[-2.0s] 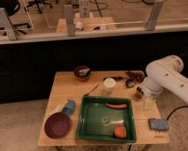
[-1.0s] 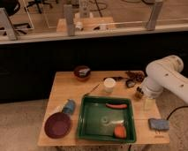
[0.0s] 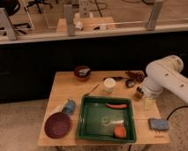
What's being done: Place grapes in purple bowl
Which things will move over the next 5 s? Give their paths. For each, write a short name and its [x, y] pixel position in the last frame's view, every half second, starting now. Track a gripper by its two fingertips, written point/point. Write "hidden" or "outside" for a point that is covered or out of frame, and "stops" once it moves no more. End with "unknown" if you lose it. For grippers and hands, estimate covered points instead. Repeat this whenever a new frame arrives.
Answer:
robot's right gripper: [145, 110]/[140, 88] [145, 110]/[140, 88] [145, 105]/[140, 84] [145, 87]/[142, 68] [148, 82]/[147, 64] [148, 82]/[147, 63] [148, 80]/[148, 62] [148, 81]/[148, 62] [151, 83]/[150, 64] stops

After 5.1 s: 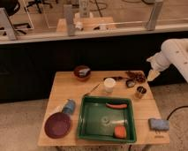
robot's right gripper: [150, 81]/[149, 62] [148, 81]/[146, 63] [148, 81]/[146, 63] [147, 81]/[145, 63] [146, 80]/[145, 63] [146, 79]/[145, 63] [146, 80]/[145, 65] [146, 80]/[145, 65] [144, 83]/[144, 68] [144, 86]/[143, 71] [144, 86]/[143, 71]

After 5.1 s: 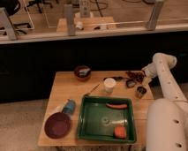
small metal cup: [141, 92] [141, 92] [141, 94] [141, 97] stops
robot's right gripper: [143, 86]/[143, 71] [143, 86]/[143, 71] [142, 88]/[141, 73] [142, 90]/[141, 75] [142, 91]/[141, 75] [142, 91]/[142, 75] [140, 87]/[140, 72] [141, 87]/[140, 72] [142, 86]/[142, 71] [144, 87]/[144, 71] [142, 88]/[143, 72]

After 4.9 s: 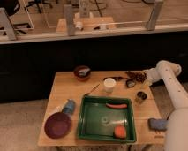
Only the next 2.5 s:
robot's right gripper: [143, 88]/[143, 72] [141, 88]/[142, 73] [140, 85]/[140, 77] [140, 81]/[140, 80] [142, 80]/[142, 76] [144, 84]/[146, 70]

